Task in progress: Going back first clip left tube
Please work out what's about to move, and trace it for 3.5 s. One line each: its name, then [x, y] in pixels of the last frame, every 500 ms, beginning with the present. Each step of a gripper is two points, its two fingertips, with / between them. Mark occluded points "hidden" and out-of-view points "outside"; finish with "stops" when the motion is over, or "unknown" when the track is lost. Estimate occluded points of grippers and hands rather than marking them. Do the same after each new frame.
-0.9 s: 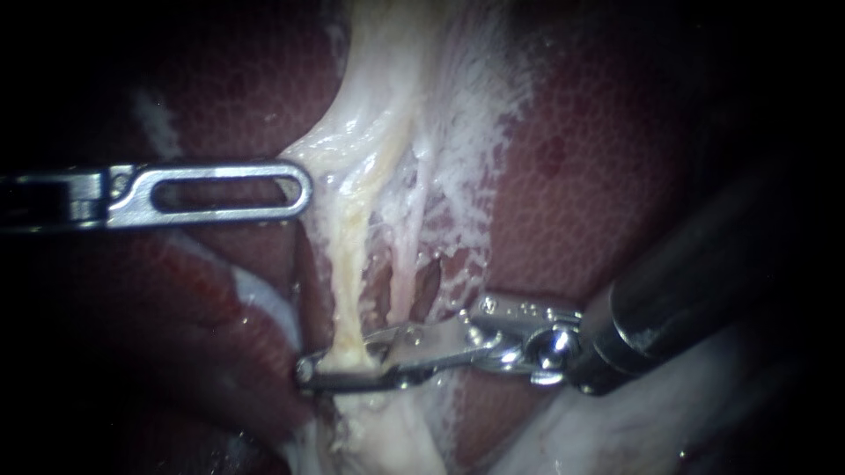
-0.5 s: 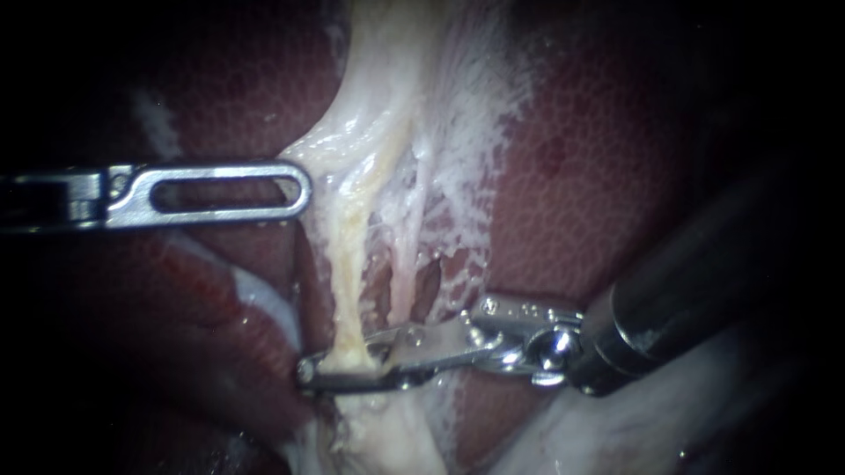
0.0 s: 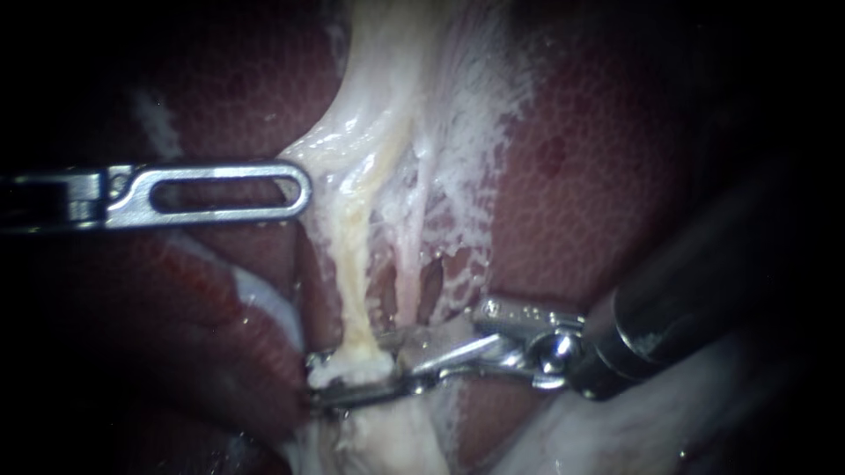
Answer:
white surgical clip: [351, 367] [357, 364] [361, 361] [364, 360] [362, 360] [362, 360] [365, 362] [371, 364]
left gripper: [312, 189]/[306, 195] [312, 189]/[306, 195] [312, 190]/[306, 197] [312, 190]/[306, 197] [312, 190]/[306, 197] [312, 190]/[306, 197] [317, 195]/[312, 201] [325, 202]/[319, 208]
right gripper: [308, 360]/[310, 402] [314, 352]/[319, 421] [317, 336]/[323, 416] [338, 328]/[343, 410] [410, 306]/[418, 393] [478, 266]/[487, 360] [519, 241]/[528, 340] [519, 241]/[528, 340]

